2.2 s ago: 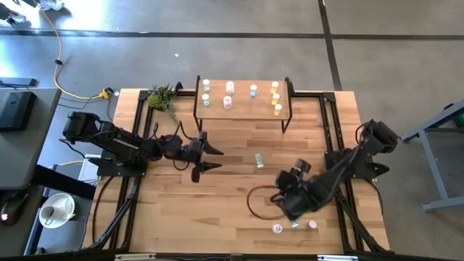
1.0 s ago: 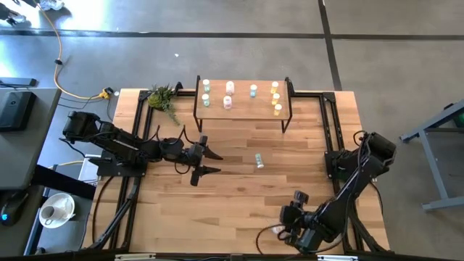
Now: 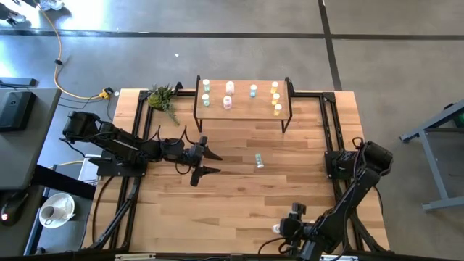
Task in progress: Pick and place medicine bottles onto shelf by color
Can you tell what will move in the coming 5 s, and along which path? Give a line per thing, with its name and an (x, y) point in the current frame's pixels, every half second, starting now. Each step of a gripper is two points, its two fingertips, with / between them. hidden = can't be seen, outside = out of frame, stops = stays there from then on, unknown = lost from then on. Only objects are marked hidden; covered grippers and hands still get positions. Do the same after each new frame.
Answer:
white bottle with pink label: (277, 229) (277, 229) (277, 228) (276, 228) (266, 213) (252, 196) (242, 173) (234, 147) (226, 121) (222, 112) hidden
robot's left gripper: (222, 161)/(221, 171) (222, 161)/(221, 171) (222, 161)/(221, 171) (222, 161)/(221, 171) (222, 160)/(220, 170) (210, 155)/(209, 165) (206, 154)/(205, 164) (206, 148)/(206, 158) stops
robot's right gripper: (280, 233)/(282, 223) (278, 234)/(279, 225) (276, 232)/(277, 223) (274, 231)/(276, 224) (272, 226)/(273, 220) (254, 204)/(255, 197) (235, 171)/(236, 164) (224, 132)/(227, 125) (221, 107)/(225, 101) (219, 115)/(222, 109) (220, 109)/(224, 104)

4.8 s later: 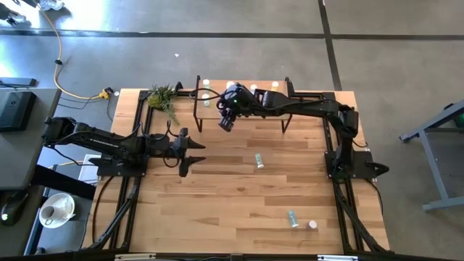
robot's right gripper: (220, 112)/(223, 107) (222, 105)/(226, 100) (224, 106)/(227, 101) (225, 110)/(229, 105) (225, 112)/(229, 107) (226, 111)/(230, 104) (224, 107)/(229, 100) (232, 119)/(236, 111) (247, 150)/(249, 141) (277, 168)/(278, 159) (296, 179)/(300, 171)

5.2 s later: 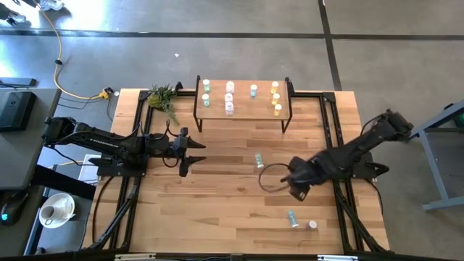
robot's right gripper: (299, 186)/(304, 178) (309, 202)/(315, 195) (310, 212)/(316, 206) (311, 224)/(316, 217) (307, 228)/(311, 220) (304, 220)/(309, 212) (313, 221)/(321, 216) (312, 227)/(320, 222) (309, 225)/(317, 220) stops

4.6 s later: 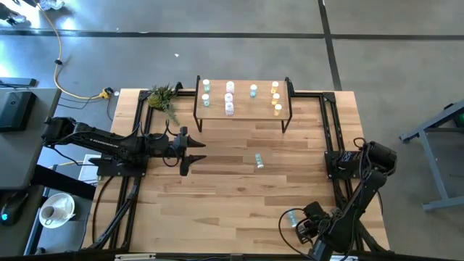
robot's left gripper: (206, 147)/(207, 156) (206, 147)/(207, 156) (206, 147)/(207, 156) (206, 149)/(206, 158) (206, 151)/(206, 161) (213, 154)/(211, 164) (226, 164)/(224, 173) (239, 172)/(236, 181) (240, 176)/(237, 184) (239, 179)/(238, 182) (239, 177)/(238, 180)
robot's right gripper: (309, 224)/(315, 221) (312, 226)/(316, 223) (309, 227)/(313, 224) (291, 217)/(295, 213) (274, 201)/(277, 197) (259, 187)/(260, 183) (246, 177)/(247, 173) (240, 177)/(241, 172) (239, 177)/(240, 173) (238, 177)/(239, 172) (236, 175)/(238, 166)

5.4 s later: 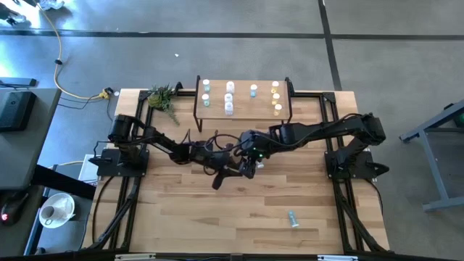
robot's left gripper: (243, 172)/(242, 175) (246, 169)/(245, 173) (247, 166)/(246, 170) (247, 166)/(246, 170) (247, 164)/(246, 168) (247, 163)/(246, 168) (245, 157)/(244, 168) (233, 145)/(233, 155) (216, 141)/(215, 152) (210, 154)/(207, 165) (208, 160)/(205, 171)
robot's right gripper: (237, 165)/(241, 157) (245, 167)/(249, 159) (246, 168)/(250, 160) (246, 167)/(250, 159) (247, 165)/(249, 161) (247, 165)/(249, 161) (247, 163)/(249, 159) (243, 140)/(245, 136) (252, 93)/(256, 90) (251, 96)/(255, 94) (252, 102)/(255, 99)

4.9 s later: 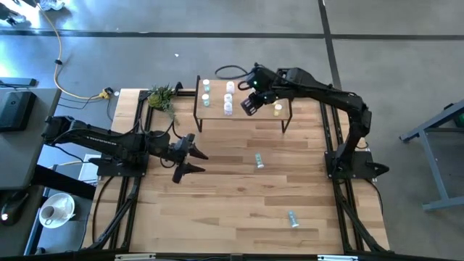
robot's left gripper: (208, 159)/(205, 170) (208, 160)/(205, 171) (208, 160)/(205, 171) (208, 160)/(205, 171) (208, 160)/(205, 171) (208, 160)/(205, 171) (208, 160)/(205, 171) (207, 161)/(204, 171) (207, 162)/(204, 173) (208, 164)/(205, 175) (216, 166)/(212, 177)
robot's right gripper: (252, 100)/(255, 97) (253, 101)/(257, 98) (253, 104)/(256, 101) (251, 105)/(255, 102) (252, 103)/(255, 101) (250, 104)/(256, 100) (250, 101)/(256, 96) (250, 113)/(256, 107) (257, 146)/(261, 138) (274, 176)/(278, 168) (275, 189)/(281, 182)

